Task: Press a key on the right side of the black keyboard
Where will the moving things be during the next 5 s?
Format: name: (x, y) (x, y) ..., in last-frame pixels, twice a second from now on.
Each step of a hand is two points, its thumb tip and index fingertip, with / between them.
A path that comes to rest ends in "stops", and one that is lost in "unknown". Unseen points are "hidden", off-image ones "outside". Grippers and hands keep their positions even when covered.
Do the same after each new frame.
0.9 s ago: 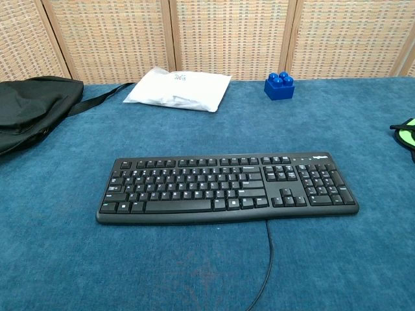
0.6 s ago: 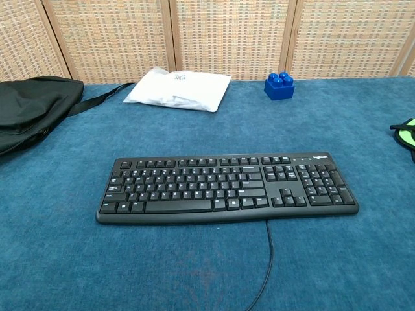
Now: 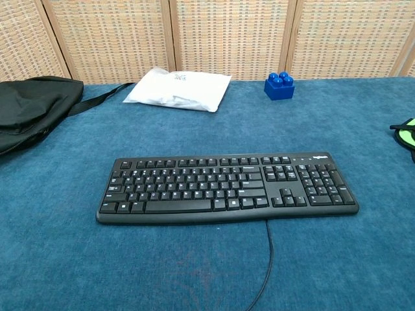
white and black robot hand: outside outside outside (413, 137)/(388, 103) (399, 170)/(355, 153) (365, 174)/(326, 158) (355, 166)/(319, 154) (351, 166)/(318, 156) (349, 169)/(316, 160) (345, 173)/(314, 164) (342, 178)/(311, 168)

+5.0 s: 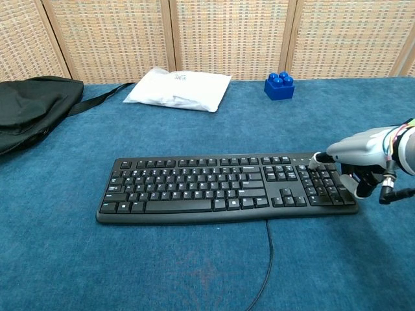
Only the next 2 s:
white and black robot hand: (342, 178)/(311, 168) (342, 178)/(311, 168) (344, 154)/(311, 143) (370, 127)/(327, 89) outside

